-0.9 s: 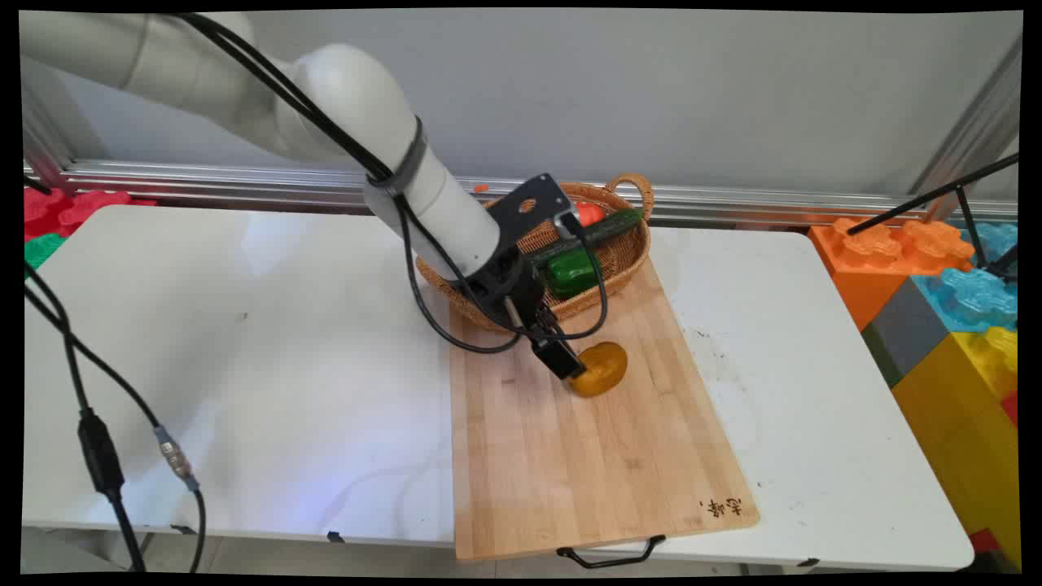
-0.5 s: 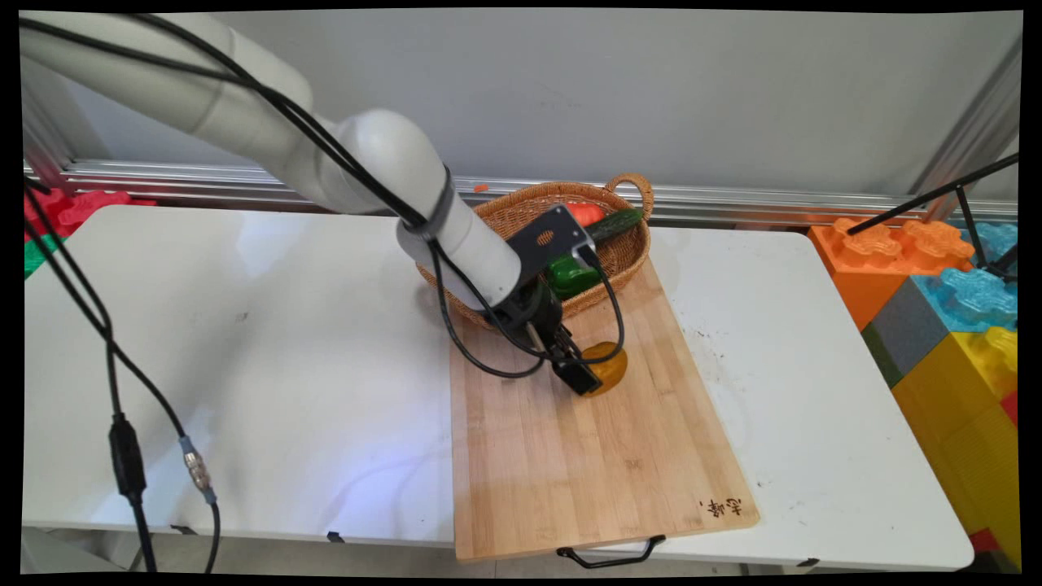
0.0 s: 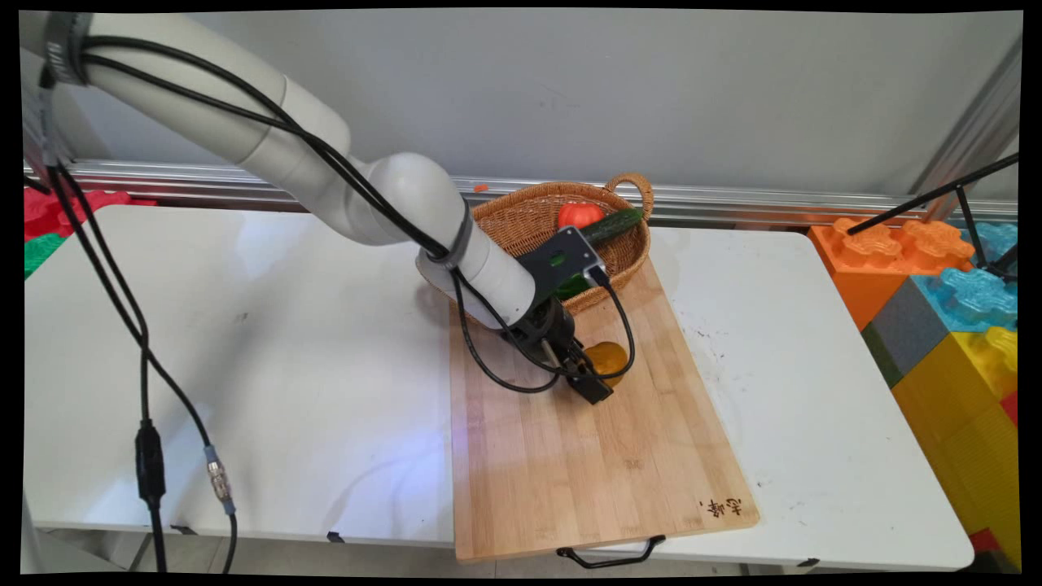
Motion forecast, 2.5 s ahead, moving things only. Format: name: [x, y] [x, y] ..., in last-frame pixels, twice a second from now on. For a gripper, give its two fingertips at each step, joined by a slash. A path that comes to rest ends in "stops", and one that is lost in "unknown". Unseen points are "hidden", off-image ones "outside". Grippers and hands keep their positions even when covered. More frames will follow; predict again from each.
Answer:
yellow-brown potato: [596, 370] [602, 366] [592, 293] [548, 225] [502, 209] [487, 223]
black robot gripper: [602, 399]/[578, 352] [606, 390]/[589, 356] [598, 317]/[581, 284] [557, 247]/[541, 218] [512, 228]/[497, 203] [497, 239]/[482, 215]

